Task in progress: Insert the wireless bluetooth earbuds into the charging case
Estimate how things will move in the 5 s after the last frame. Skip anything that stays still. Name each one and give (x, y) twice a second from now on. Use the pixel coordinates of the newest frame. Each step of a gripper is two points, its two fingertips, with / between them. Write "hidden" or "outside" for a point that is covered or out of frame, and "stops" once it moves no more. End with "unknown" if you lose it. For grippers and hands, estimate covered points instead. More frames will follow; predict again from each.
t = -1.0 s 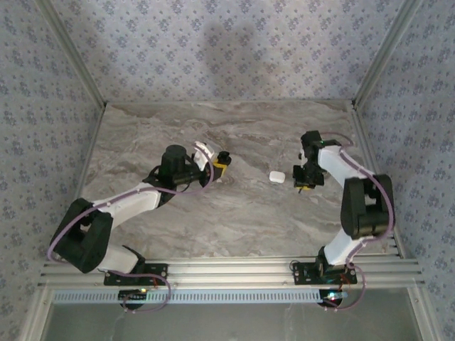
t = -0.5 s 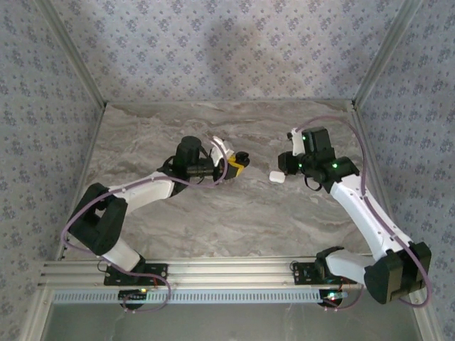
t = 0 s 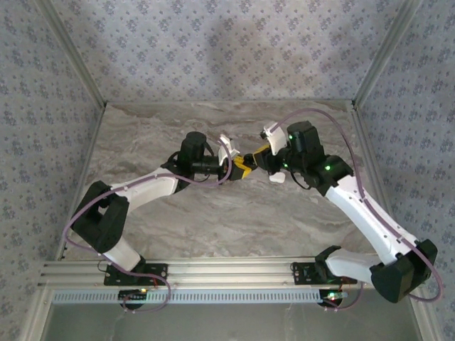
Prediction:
black round charging case: (250, 161) (250, 162) (250, 162) (250, 162) (251, 162) (251, 162) (251, 163) (251, 164) (253, 168) (255, 172) (256, 174)
robot's left gripper: (249, 167)/(250, 170) (250, 167)/(250, 170) (250, 167)/(251, 170) (251, 167)/(251, 170) (251, 168)/(252, 170) (250, 168)/(251, 171) (250, 167)/(251, 171) (249, 165)/(250, 168) (253, 160)/(255, 161) (256, 173)/(258, 173) (255, 180)/(257, 179)
robot's right gripper: (255, 155)/(258, 152) (250, 154)/(253, 151) (248, 157)/(251, 154) (247, 162)/(250, 159) (246, 164)/(253, 156) (254, 154)/(265, 147) (249, 158)/(254, 156) (260, 158)/(264, 156) (287, 161)/(296, 165) (292, 177)/(301, 182) (293, 177)/(302, 183)

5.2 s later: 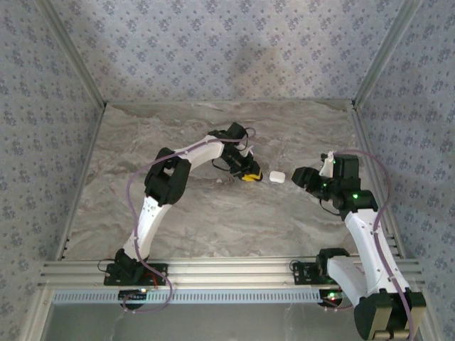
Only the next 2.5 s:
robot's left gripper: (255, 180)/(259, 178) (245, 173)/(255, 171) (171, 146)/(195, 144) (129, 172)/(154, 171) (122, 169)/(146, 164) (123, 168)/(147, 164)
robot's right gripper: (293, 175)/(302, 181) (294, 174)/(305, 180) (296, 169)/(319, 177) (300, 168)/(324, 170) (298, 167)/(321, 166) (301, 164)/(325, 164)

